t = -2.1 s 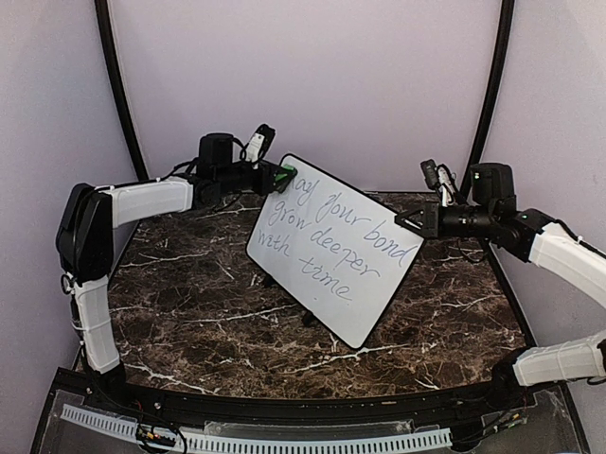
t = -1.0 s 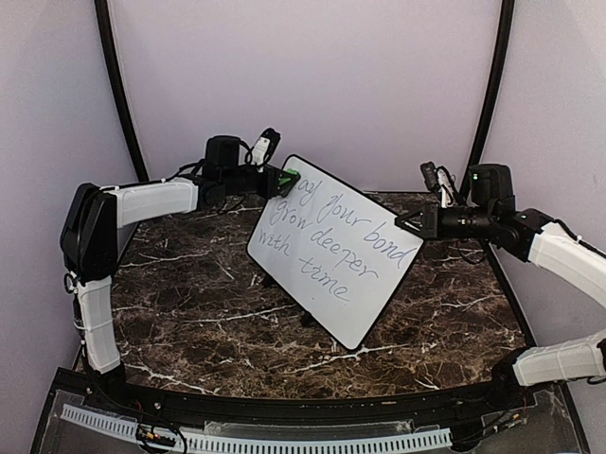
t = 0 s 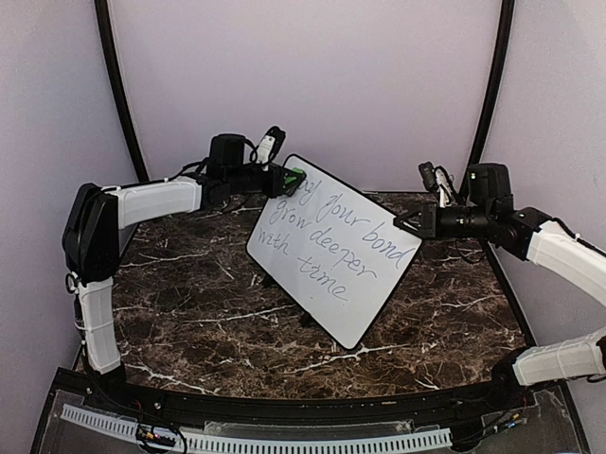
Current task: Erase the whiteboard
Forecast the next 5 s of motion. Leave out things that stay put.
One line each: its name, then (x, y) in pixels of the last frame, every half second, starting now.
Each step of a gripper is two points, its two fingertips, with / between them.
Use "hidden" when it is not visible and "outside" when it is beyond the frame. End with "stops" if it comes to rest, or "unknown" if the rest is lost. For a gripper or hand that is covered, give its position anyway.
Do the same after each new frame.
green and black eraser: (294, 182) (294, 193) (293, 197) (295, 192) (295, 200) (299, 191) (295, 204) (296, 201) (297, 198) (299, 197) (298, 202)
robot's left gripper: (295, 176)/(301, 178) (292, 199)/(298, 202) (296, 183)/(302, 186) (294, 192)/(300, 195) (295, 193)/(301, 195) (302, 180)/(308, 183) (296, 198)/(302, 201) (303, 183)/(309, 186) (298, 195)/(304, 197) (305, 181)/(311, 184) (298, 200)/(304, 203)

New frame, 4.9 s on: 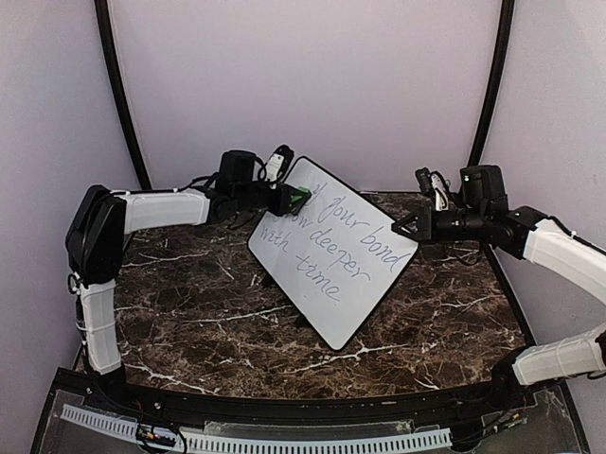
green and black eraser: (299, 201) (292, 212) (300, 195) (299, 207) (307, 197) (307, 201) (306, 204) (307, 204) (309, 199) (311, 195) (307, 193)
robot's left gripper: (300, 196)/(306, 199) (293, 205)/(300, 207) (301, 190)/(307, 192) (296, 207)/(302, 210) (309, 190)/(315, 193) (305, 201)/(311, 204) (309, 195)/(315, 198) (305, 206)/(311, 209) (312, 191)/(318, 194) (307, 192)/(313, 194) (291, 174)/(297, 175)

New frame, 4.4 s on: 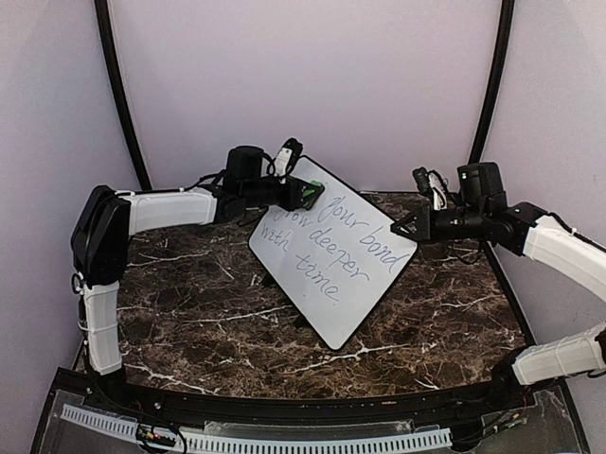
green and black eraser: (312, 195) (308, 193) (304, 192) (303, 187) (303, 185) (299, 194) (304, 193) (310, 193) (315, 188) (311, 202) (321, 187)
robot's left gripper: (310, 189)/(316, 191) (290, 176)/(296, 177) (300, 182)/(306, 184) (303, 186)/(309, 188) (306, 164)/(313, 166) (296, 198)/(302, 200) (310, 179)/(317, 182) (308, 193)/(314, 197) (317, 182)/(323, 185) (313, 197)/(318, 200) (323, 180)/(329, 183)

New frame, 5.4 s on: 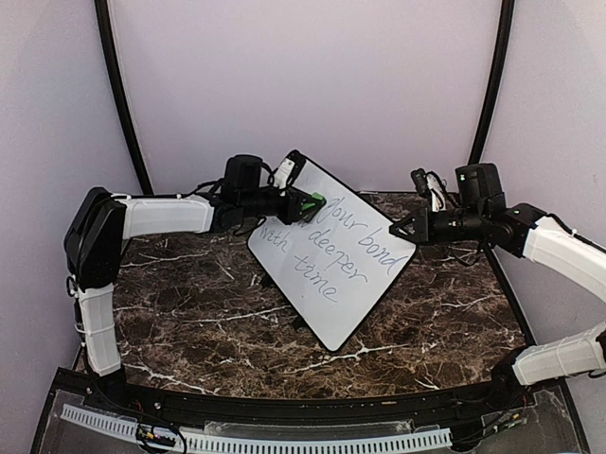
green and black eraser: (313, 208) (322, 206) (331, 204) (338, 203) (336, 205) (334, 208) (335, 207) (336, 205) (324, 213) (317, 216) (310, 219)
robot's left gripper: (314, 202)/(320, 206) (321, 196)/(327, 200) (342, 200)/(347, 205) (334, 191)/(340, 195) (322, 187)/(328, 189) (335, 200)/(340, 204) (341, 197)/(346, 201) (332, 203)/(338, 207) (324, 202)/(330, 206) (315, 201)/(321, 205) (306, 217)/(312, 221)

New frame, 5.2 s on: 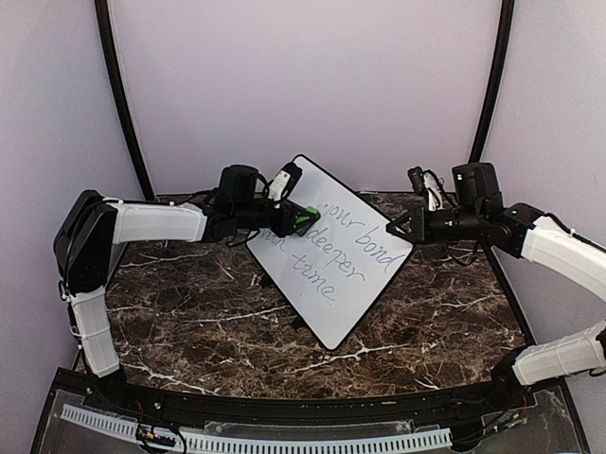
green and black eraser: (307, 220) (313, 211) (311, 215) (316, 212) (308, 228) (310, 217) (310, 224) (318, 211) (314, 219) (322, 209) (317, 221)
robot's left gripper: (308, 214)/(314, 217) (314, 206)/(319, 210) (315, 208)/(320, 211) (314, 213)/(320, 217) (307, 227)/(312, 231) (313, 208)/(318, 212) (310, 223)/(315, 226) (323, 200)/(328, 204) (313, 219)/(318, 223) (327, 196)/(332, 200) (316, 223)/(321, 227)

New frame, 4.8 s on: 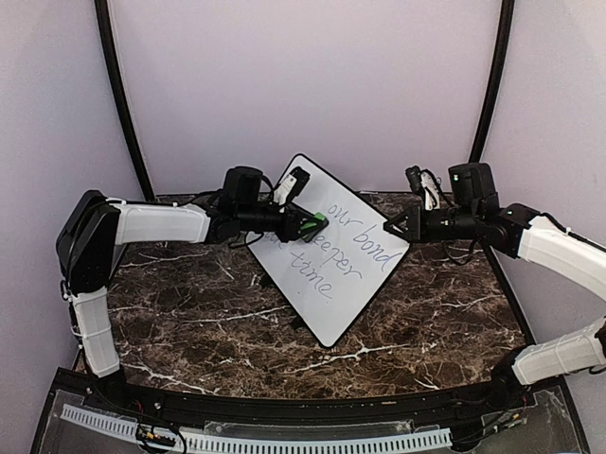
green and black eraser: (314, 227) (324, 209) (324, 210) (323, 213) (321, 220) (327, 212) (326, 216) (325, 221) (329, 218) (331, 222) (327, 227)
robot's left gripper: (316, 222)/(321, 226) (328, 199)/(333, 203) (317, 221)/(322, 225) (327, 204)/(332, 207) (323, 219)/(328, 223) (332, 203)/(337, 207) (324, 220)/(329, 224) (332, 209)/(337, 212) (330, 221)/(335, 225) (337, 209)/(342, 212) (332, 215)/(337, 219)

